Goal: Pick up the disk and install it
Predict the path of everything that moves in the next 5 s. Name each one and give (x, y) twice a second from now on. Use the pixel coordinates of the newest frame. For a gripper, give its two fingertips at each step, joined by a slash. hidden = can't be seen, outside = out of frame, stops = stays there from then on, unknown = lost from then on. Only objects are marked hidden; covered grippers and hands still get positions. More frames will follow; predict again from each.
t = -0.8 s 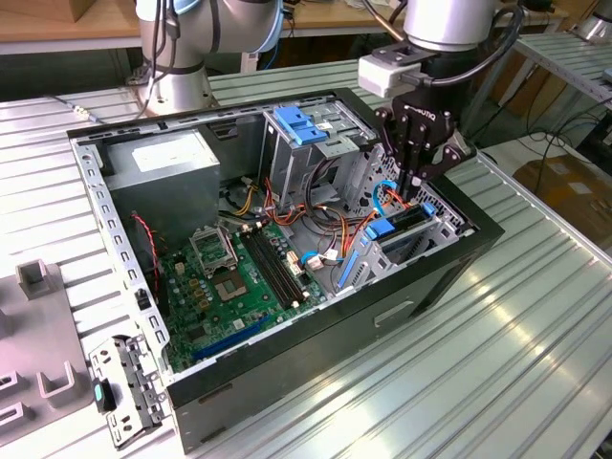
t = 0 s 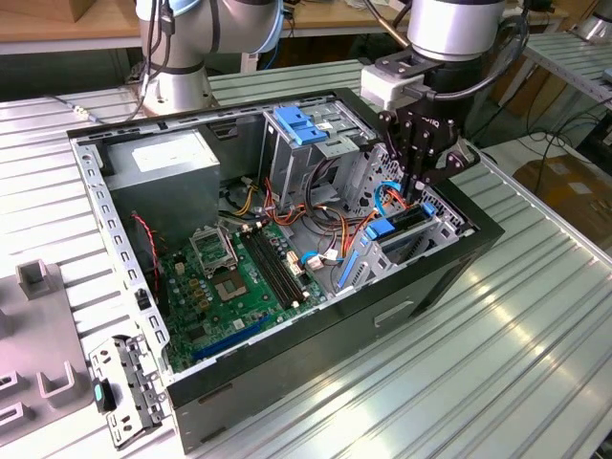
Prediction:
gripper: (410, 193)/(414, 196) (408, 195)/(411, 198) (406, 198)/(409, 201) (405, 200)/(408, 203) (403, 201)/(407, 205) (403, 203)/(407, 207) (403, 205)/(407, 209) (402, 206)/(406, 210) (401, 209)/(404, 212) (401, 203)/(408, 211) (405, 201)/(408, 204)

